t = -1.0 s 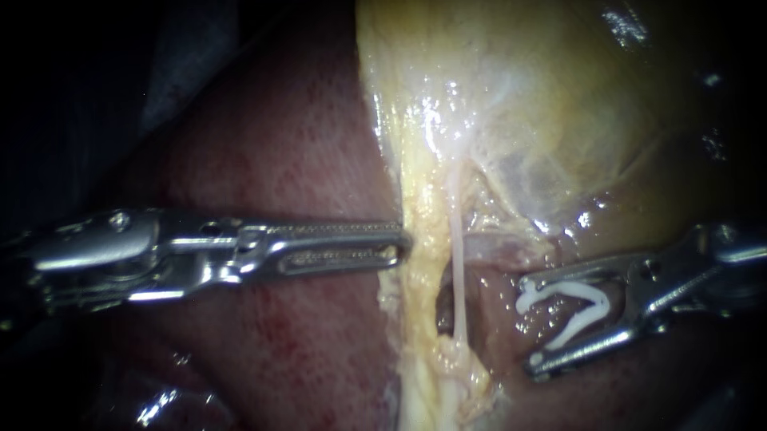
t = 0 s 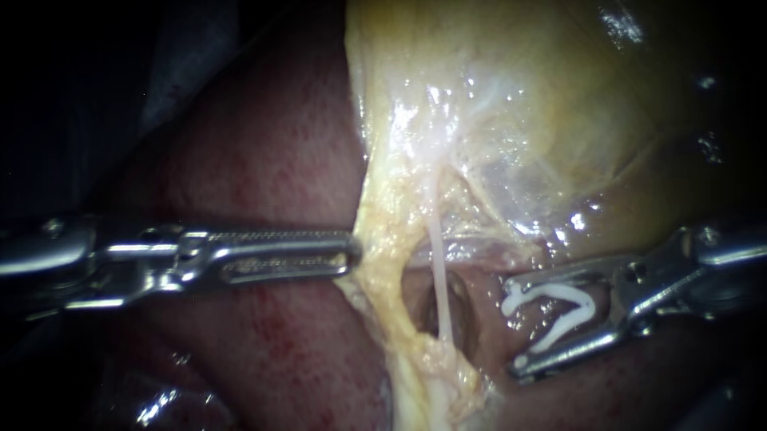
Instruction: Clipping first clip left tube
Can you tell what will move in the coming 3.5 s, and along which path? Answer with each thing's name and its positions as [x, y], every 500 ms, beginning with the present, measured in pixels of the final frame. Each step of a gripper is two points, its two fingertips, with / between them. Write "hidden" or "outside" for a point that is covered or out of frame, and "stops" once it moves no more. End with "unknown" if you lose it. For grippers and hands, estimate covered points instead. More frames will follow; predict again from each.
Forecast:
white surgical clip: [549, 322] [507, 329] [467, 335] [445, 335] [427, 339] [414, 347] [401, 354] [391, 360]
left gripper: [360, 245]/[352, 263] [363, 255]/[354, 273] [367, 262]/[357, 281] [369, 268]/[359, 287] stops
right gripper: [505, 286]/[512, 374] [465, 297]/[468, 382] [430, 303]/[429, 384] [410, 304]/[405, 381] [395, 310]/[388, 383] [382, 320]/[376, 391] [369, 331]/[363, 398] [358, 339]/[354, 403]

